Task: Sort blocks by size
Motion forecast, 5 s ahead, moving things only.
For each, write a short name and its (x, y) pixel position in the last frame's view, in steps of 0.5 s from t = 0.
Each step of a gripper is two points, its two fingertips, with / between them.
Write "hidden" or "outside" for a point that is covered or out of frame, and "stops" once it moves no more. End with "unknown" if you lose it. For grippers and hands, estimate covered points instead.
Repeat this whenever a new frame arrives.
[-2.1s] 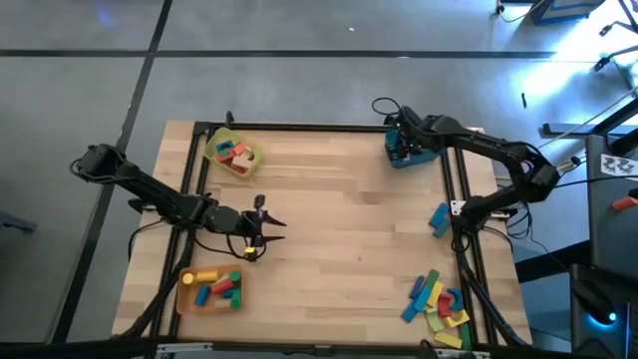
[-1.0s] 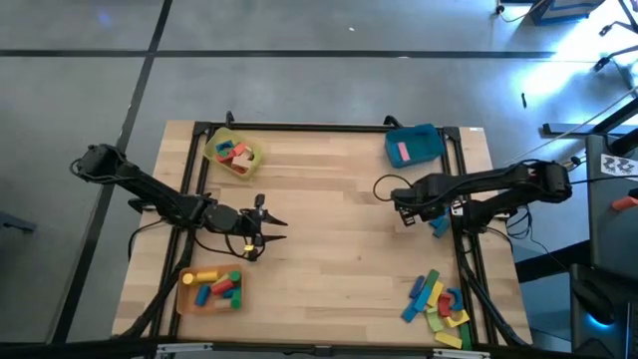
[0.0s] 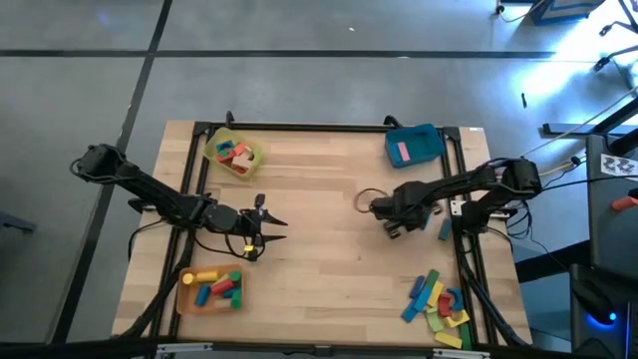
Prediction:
blue rectangular block: (427, 217) hidden hidden hidden hidden hidden hidden (403, 193) (408, 177) hidden hidden
robot's right gripper: (413, 228)/(413, 227) (415, 220)/(418, 219) (406, 214)/(423, 214) (406, 216)/(422, 219) (405, 216)/(413, 217) (398, 214)/(406, 215) (394, 212)/(402, 212) (398, 201)/(407, 201) (403, 183)/(412, 183) (404, 150)/(413, 150) (403, 145)/(412, 143)

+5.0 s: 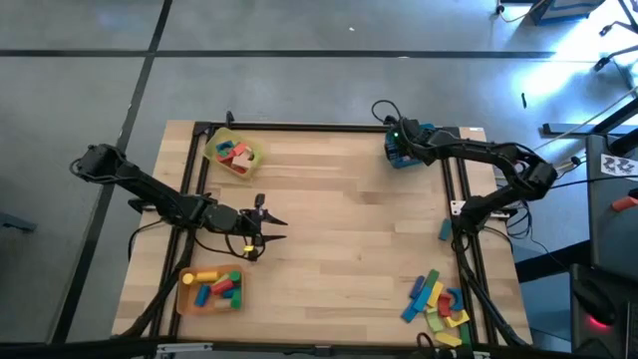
robot's right gripper: (403, 145)/(412, 143) (407, 144)/(421, 139) (400, 180)/(415, 171) (420, 226)/(436, 221) (413, 270)/(421, 268) (416, 282)/(433, 283) (407, 286)/(424, 287) (402, 285)/(418, 285) (402, 283)/(413, 282) (405, 282)/(409, 282) (390, 265)/(393, 263)

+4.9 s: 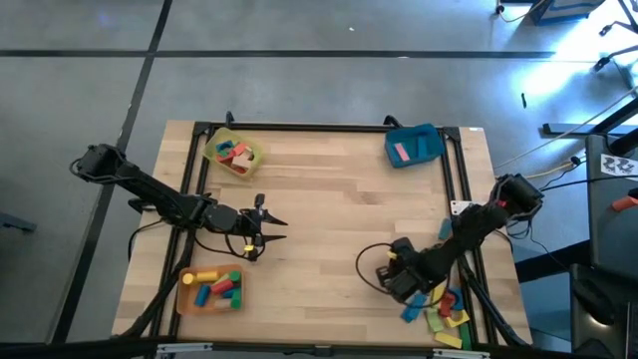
robot's right gripper: (394, 268)/(397, 266) (383, 236)/(386, 234) (393, 173)/(396, 171) (400, 144)/(403, 143) (398, 146)/(406, 143) (390, 169)/(402, 162) (389, 220)/(406, 211) (390, 273)/(407, 262) (405, 304)/(419, 293) (401, 314)/(419, 313) (399, 311)/(416, 312)

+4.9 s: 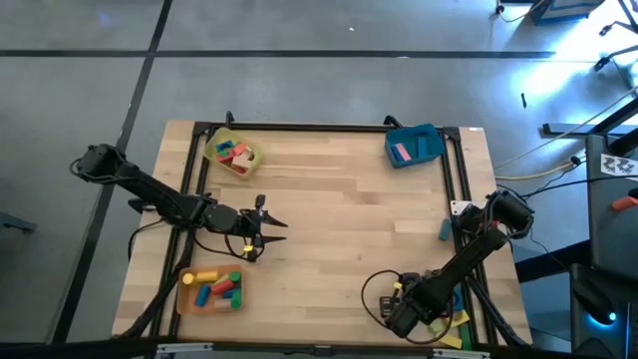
robot's right gripper: (400, 314)/(418, 314) (394, 304)/(411, 303) (382, 288)/(397, 286) (395, 300)/(412, 299) (391, 295)/(407, 295) (390, 303)/(404, 296) (398, 300)/(401, 299) (397, 283)/(400, 281) (389, 227)/(393, 225) (404, 190)/(408, 188) (407, 173)/(411, 172)

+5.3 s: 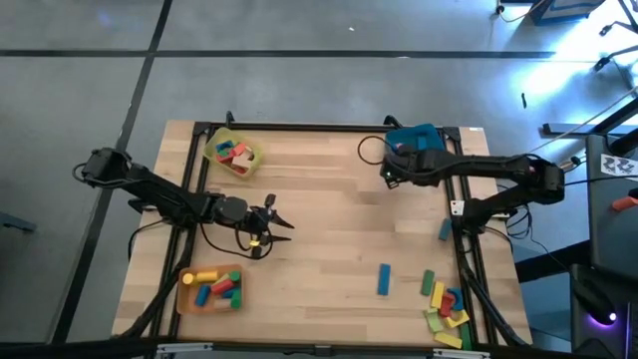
robot's right gripper: (407, 167)/(411, 166) (406, 159)/(410, 158) (406, 139)/(410, 138) (413, 145)/(418, 144) (400, 147)/(412, 144) (374, 168)/(386, 162) (366, 208)/(377, 200) (358, 260)/(371, 248) (365, 287)/(378, 277) (356, 311)/(369, 300) (358, 296)/(371, 281)

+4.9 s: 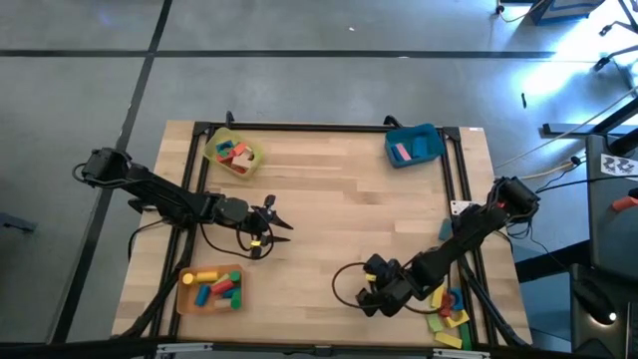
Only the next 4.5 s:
long blue block: hidden hidden hidden hidden hidden hidden hidden hidden (385, 259) (400, 223)
robot's right gripper: (356, 298)/(369, 284) (363, 293)/(376, 278) (367, 293)/(379, 276) (371, 294)/(384, 279) (385, 289)/(401, 275) (387, 285)/(407, 280) (389, 282)/(397, 280) (388, 280)/(396, 277) (386, 272)/(394, 269) (398, 239)/(407, 237)

